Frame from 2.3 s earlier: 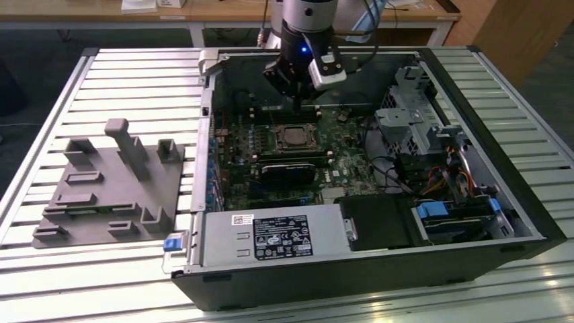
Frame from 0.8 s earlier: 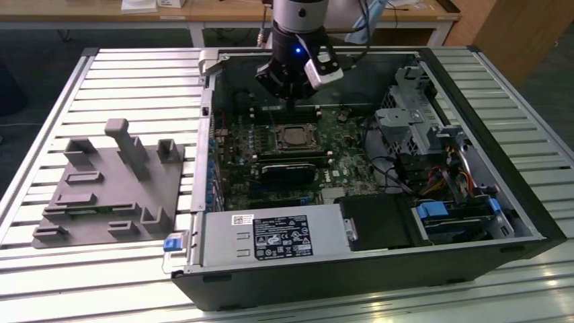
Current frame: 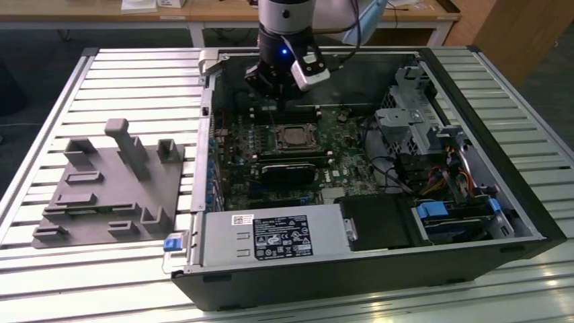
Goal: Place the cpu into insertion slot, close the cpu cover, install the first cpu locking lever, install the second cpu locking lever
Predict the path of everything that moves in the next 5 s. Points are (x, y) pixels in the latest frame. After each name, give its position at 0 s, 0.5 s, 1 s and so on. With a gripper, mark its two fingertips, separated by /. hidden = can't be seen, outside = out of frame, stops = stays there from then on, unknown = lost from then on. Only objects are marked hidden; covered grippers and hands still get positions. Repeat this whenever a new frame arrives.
gripper: (280, 118)/(280, 118) (278, 119)/(277, 119) (275, 120)/(275, 120) (270, 120)/(269, 120) (266, 121)/(266, 121) (264, 120)/(264, 120) (263, 118)/(263, 118) (261, 115)/(261, 115) (261, 114)/(261, 114) (266, 113)/(265, 113) (275, 113)/(275, 113)

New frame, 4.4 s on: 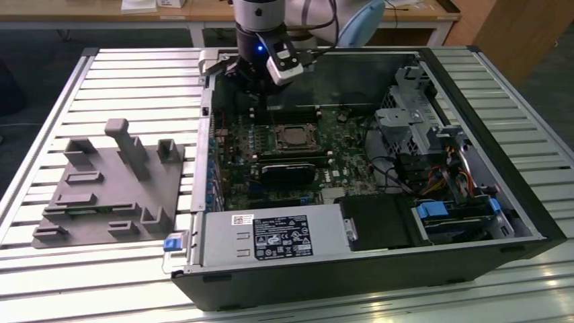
metal cpu locking lever: (272, 116) (276, 114) (285, 117) (291, 118) stops
gripper: (264, 113)/(264, 113) (273, 113)/(273, 113) (282, 112)/(282, 112) (283, 112)/(282, 112) (283, 111)/(283, 111) (284, 113)/(283, 113) (284, 115)/(284, 115) (287, 116)/(287, 116) (290, 117)/(290, 117) stops

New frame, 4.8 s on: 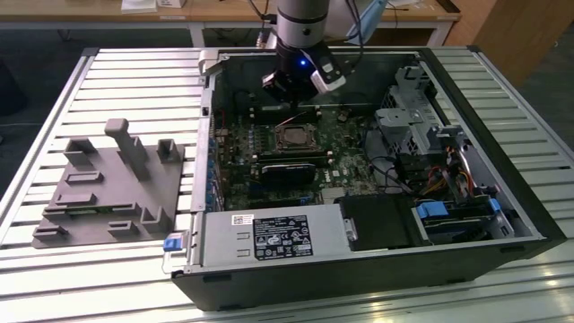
gripper: (292, 117)/(292, 117) (293, 118)/(293, 118) (295, 117)/(295, 117) (296, 118)/(296, 118) (297, 120)/(297, 120) (298, 122)/(298, 122) (299, 123)/(299, 123) stops

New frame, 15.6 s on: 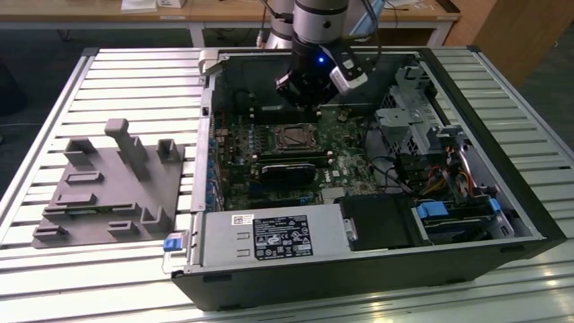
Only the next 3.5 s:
gripper: (305, 123)/(305, 123) (306, 122)/(305, 122) (306, 123)/(305, 123) (306, 125)/(306, 125) (307, 129)/(307, 129) (307, 129)/(306, 129) (307, 131)/(306, 131) (307, 135)/(306, 135)

